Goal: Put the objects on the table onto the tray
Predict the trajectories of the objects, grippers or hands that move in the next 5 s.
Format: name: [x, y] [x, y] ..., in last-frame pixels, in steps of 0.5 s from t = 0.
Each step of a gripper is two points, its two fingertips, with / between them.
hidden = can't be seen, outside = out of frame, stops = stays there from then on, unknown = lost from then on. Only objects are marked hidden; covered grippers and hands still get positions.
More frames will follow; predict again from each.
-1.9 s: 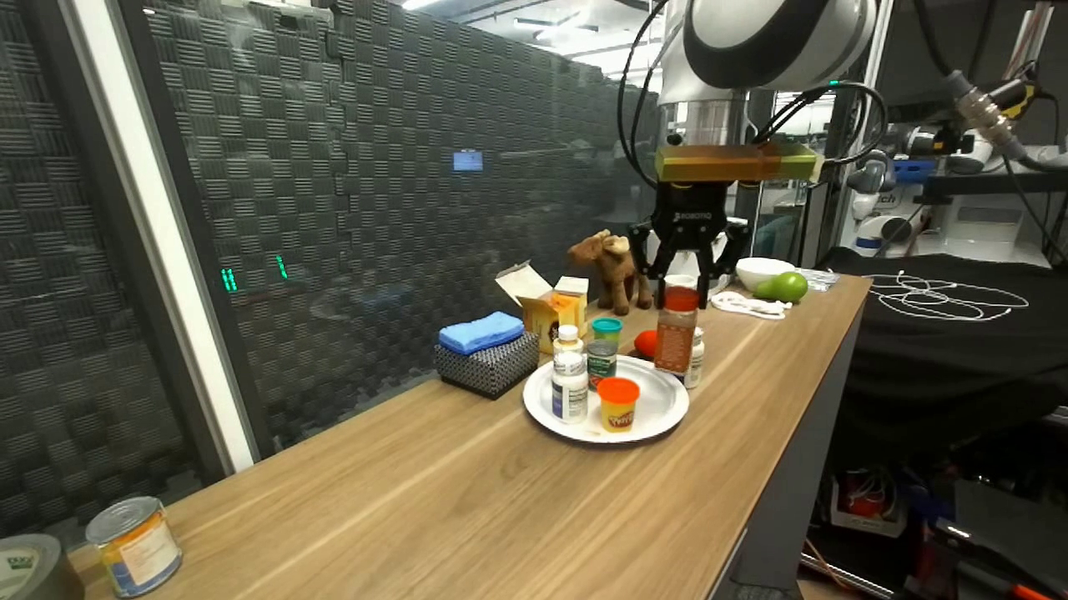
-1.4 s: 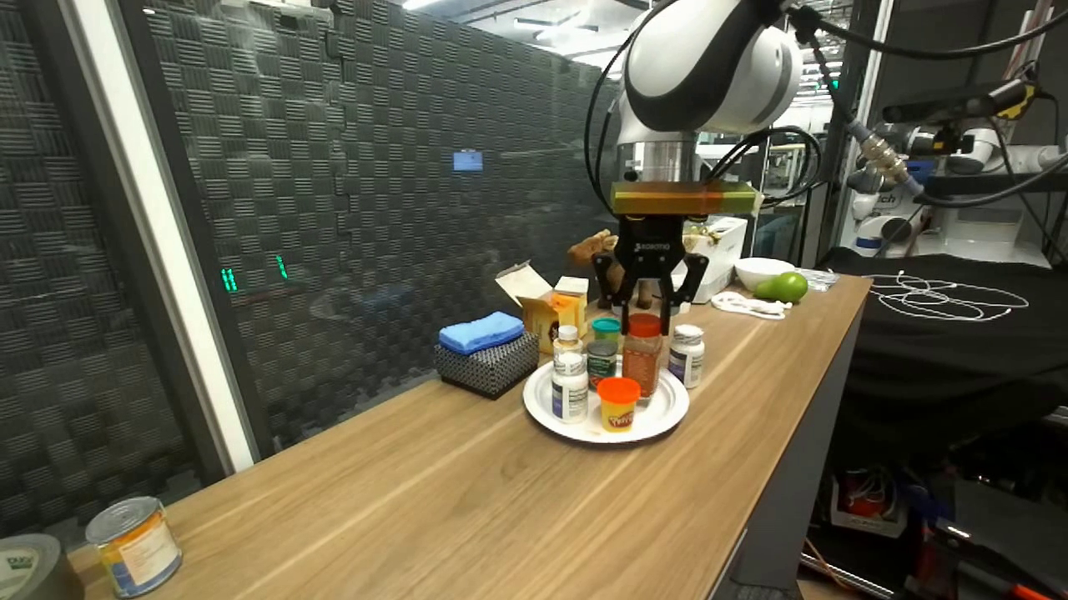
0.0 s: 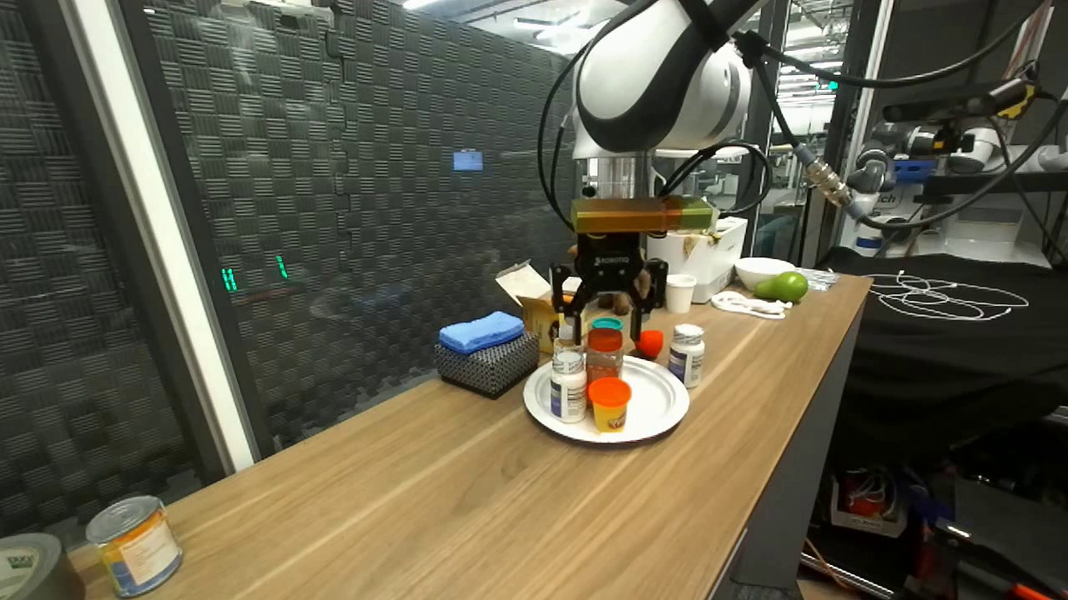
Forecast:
white pill bottle with blue label: [684, 357] [684, 357] [684, 357] [684, 357] [684, 357] [683, 358] [685, 339] [672, 341] [656, 370] [648, 388] [644, 388]
gripper: [634, 340]/[582, 344] [681, 296]/[615, 293] [736, 299]/[672, 294] [724, 325]/[662, 319] [721, 335]/[659, 330] [705, 342]/[671, 339] [707, 327]/[676, 323] [694, 321]/[661, 318] [675, 354]/[642, 354] [665, 372]/[633, 373] [674, 361]/[623, 360]

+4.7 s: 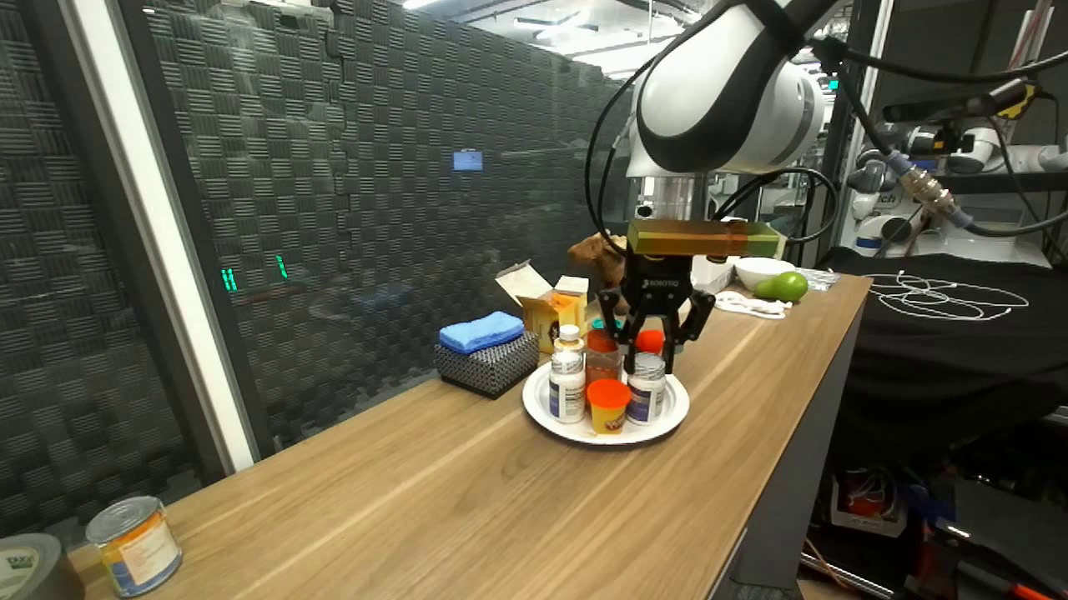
small tub with teal lid: [606, 340] [606, 340] [606, 340] [606, 340] [606, 340] [606, 340] [603, 337] [611, 332] [632, 336] [651, 342] [658, 365]
gripper: [665, 372]/[632, 373] [684, 335]/[620, 328] [708, 302]/[647, 291] [679, 290]/[623, 278] [647, 297]/[594, 288] [635, 325]/[582, 320] [621, 337]/[584, 334] [627, 332]/[598, 328] [653, 332]/[623, 326] [665, 344]/[634, 339] [672, 369]/[639, 364]

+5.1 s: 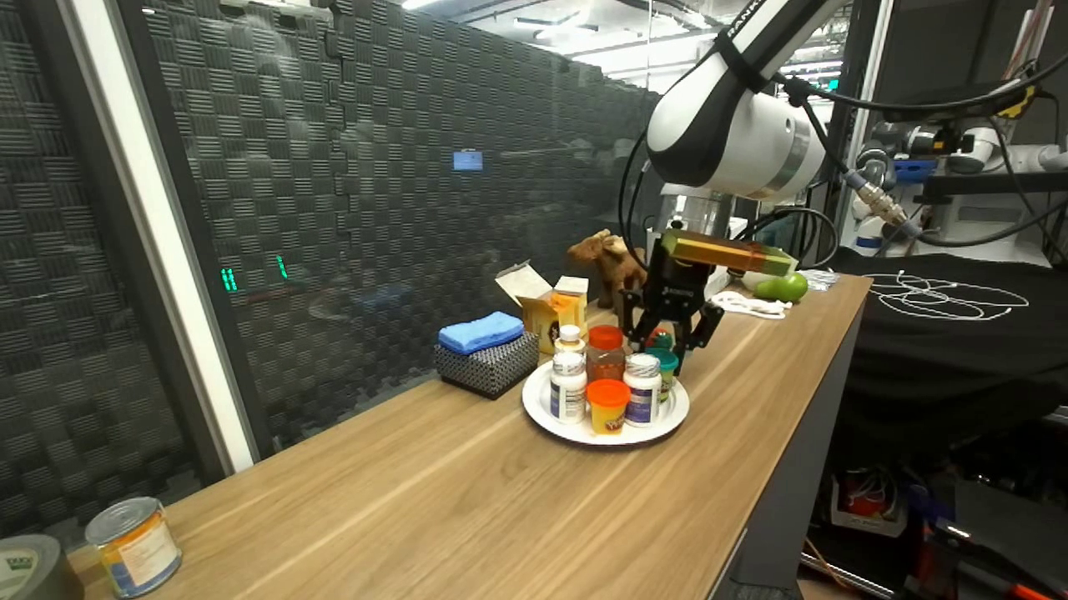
gripper: [673, 375]/[640, 372] [676, 386]/[641, 381] [690, 372]/[632, 362] [689, 335]/[635, 320] [684, 331]/[631, 318] [669, 344]/[626, 334] [668, 344]/[641, 337] [669, 345]/[642, 338] [676, 342]/[646, 336] [675, 349]/[644, 344] [668, 348]/[637, 344]

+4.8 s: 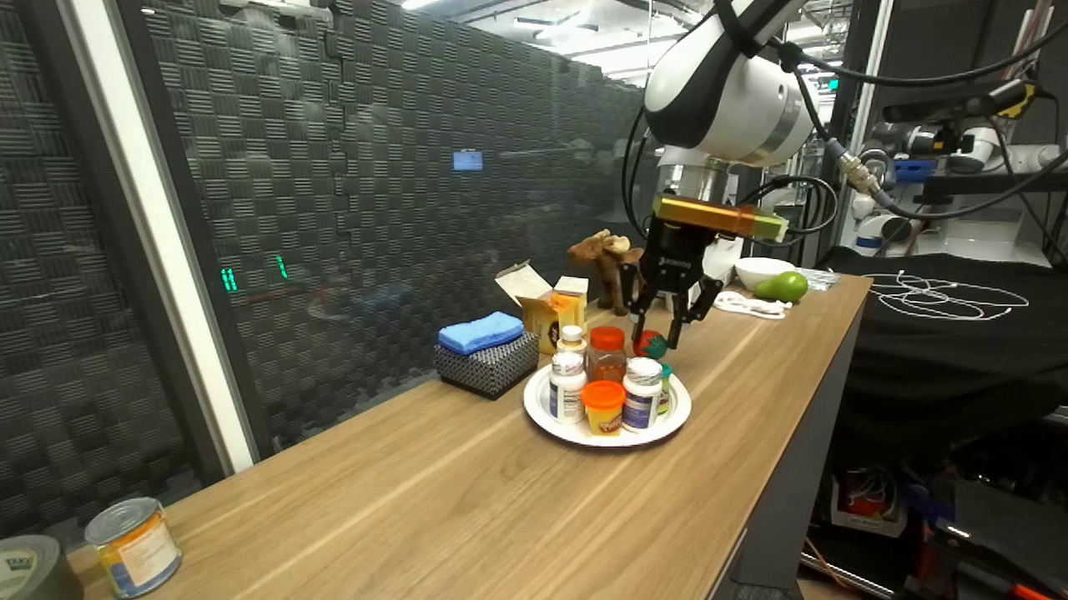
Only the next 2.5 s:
gripper: [672, 349]/[640, 344] [662, 346]/[631, 342] [659, 347]/[629, 343] [678, 344]/[619, 336] [684, 337]/[624, 329] [759, 258]/[702, 270]

